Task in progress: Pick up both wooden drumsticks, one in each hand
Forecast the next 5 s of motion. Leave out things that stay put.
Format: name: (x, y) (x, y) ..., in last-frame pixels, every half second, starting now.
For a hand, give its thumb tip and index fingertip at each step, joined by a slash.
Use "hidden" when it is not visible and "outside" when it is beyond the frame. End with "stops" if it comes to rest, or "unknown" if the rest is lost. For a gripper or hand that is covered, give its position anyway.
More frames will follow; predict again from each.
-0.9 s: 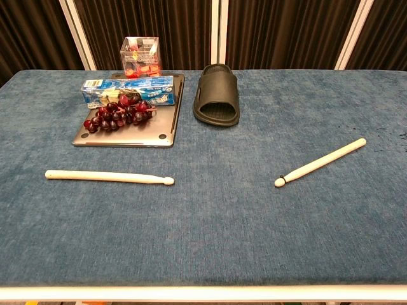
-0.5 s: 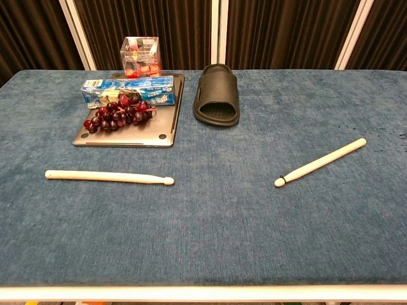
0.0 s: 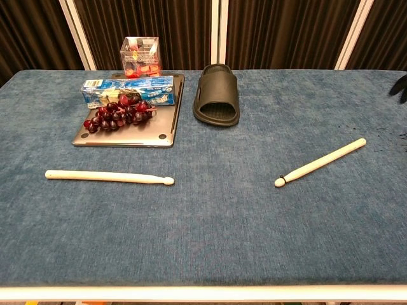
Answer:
wooden drumstick with black band: (321, 162) (321, 162) (321, 162) (320, 161) (320, 160) (331, 144) (371, 75) (388, 56) (388, 66) (388, 73) (384, 80)
plain wooden drumstick: (109, 177) (109, 177) (109, 177) (109, 177) (109, 177) (109, 177) (109, 177) (109, 177) (109, 177) (111, 175) (120, 160)
left robot hand: outside outside outside outside outside outside (48, 161)/(60, 133) (59, 172)/(70, 151) (68, 182)/(75, 167) (69, 183)/(74, 170) (77, 176)/(78, 165)
right robot hand: (406, 129)/(401, 102) (362, 157)/(346, 138) (347, 153)/(335, 142) (347, 152)/(340, 146) (348, 154)/(341, 147) (353, 154)/(347, 146) outside outside outside outside outside

